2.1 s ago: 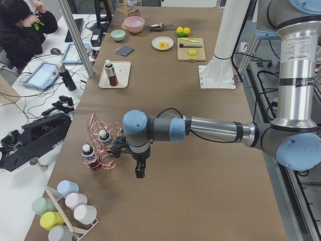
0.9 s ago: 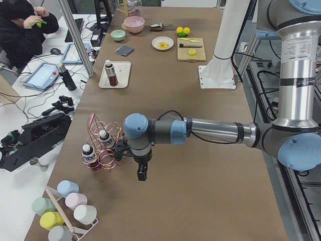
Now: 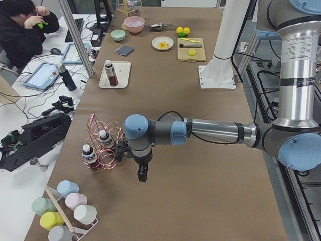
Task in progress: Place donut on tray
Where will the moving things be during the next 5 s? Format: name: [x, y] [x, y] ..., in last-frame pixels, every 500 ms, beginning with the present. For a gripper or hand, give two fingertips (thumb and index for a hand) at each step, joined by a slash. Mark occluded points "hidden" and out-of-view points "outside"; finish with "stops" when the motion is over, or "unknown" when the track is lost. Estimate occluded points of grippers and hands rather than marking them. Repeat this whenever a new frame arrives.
green-handled reacher tool: [40, 22] [40, 21] [41, 21] [41, 20] [41, 19] [41, 19] [41, 19] [40, 16] [39, 14] stops
right gripper: outside outside outside outside [159, 25]/[159, 23] [159, 28]/[159, 26] [160, 34]/[160, 32] [160, 38]/[161, 36] [161, 39]/[162, 37] [162, 39]/[162, 38] [157, 39]/[157, 38]
hand on the left: [42, 17]/[44, 22] [42, 17]/[44, 22] [42, 18]/[45, 23] [43, 18]/[45, 23] [43, 18]/[45, 23] [43, 18]/[45, 22] [42, 17]/[45, 21] [40, 14]/[43, 17] [38, 11]/[42, 13] [36, 8]/[41, 13] [34, 8]/[39, 13]
hand on the right: [38, 11]/[36, 8] [39, 11]/[37, 8] [39, 11]/[38, 8] [40, 11]/[38, 7] [40, 10]/[39, 7] [40, 10]/[38, 7] [39, 10]/[37, 7] [38, 9]/[35, 5] [38, 7]/[34, 3] stops

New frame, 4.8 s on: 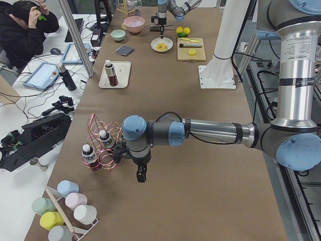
white plate with donut: [162, 45] [151, 46] [141, 47] [130, 48] [124, 55] [118, 62] [115, 66] stops
green-handled reacher tool: [40, 14] [37, 13] [34, 11] [32, 10] [32, 8] [33, 6] [35, 6] [38, 7] stops
left gripper: [141, 182]/[142, 179] [139, 181]/[141, 178] [137, 179]/[139, 176] stops
right gripper: [162, 39]/[162, 38] [152, 40]/[152, 39] [142, 41]/[142, 40] [133, 42]/[133, 41] [127, 49]/[127, 48] [122, 55]/[122, 54] [119, 56]/[120, 54] [120, 51]/[123, 48] [122, 45]/[127, 41] [135, 34]/[138, 31] [147, 25]/[148, 22]
hand on the left: [36, 7]/[41, 13] [31, 8]/[37, 13] [27, 9]/[34, 14] [24, 10]/[31, 15] [27, 10]/[34, 14] [31, 10]/[37, 13] [35, 11]/[41, 14] [41, 13]/[46, 15] [46, 15]/[52, 17] [44, 15]/[50, 16] [43, 14]/[49, 15]
hand on the right: [40, 7]/[36, 1] [38, 7]/[34, 2] [36, 7]/[33, 2] [35, 7]/[31, 2] [34, 5]/[33, 2] [34, 3]/[34, 1] [33, 2]/[34, 0] [31, 2]/[33, 0] [30, 2]/[32, 0] outside outside

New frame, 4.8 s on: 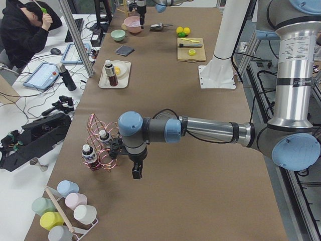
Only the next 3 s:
green-handled reacher tool: [40, 7] [39, 6] [39, 6] [40, 6] [41, 7] [39, 13] [38, 19]
right gripper: [142, 29]/[143, 26] [152, 21]/[153, 18] [159, 15]/[159, 13] [160, 11]/[160, 10] [161, 8]/[161, 7] outside outside
hand on the left: [44, 14]/[49, 15] [43, 13]/[48, 15] [42, 13]/[47, 15] [42, 14]/[47, 15] [41, 15]/[46, 16] [42, 20]/[47, 22] [43, 26]/[48, 28]

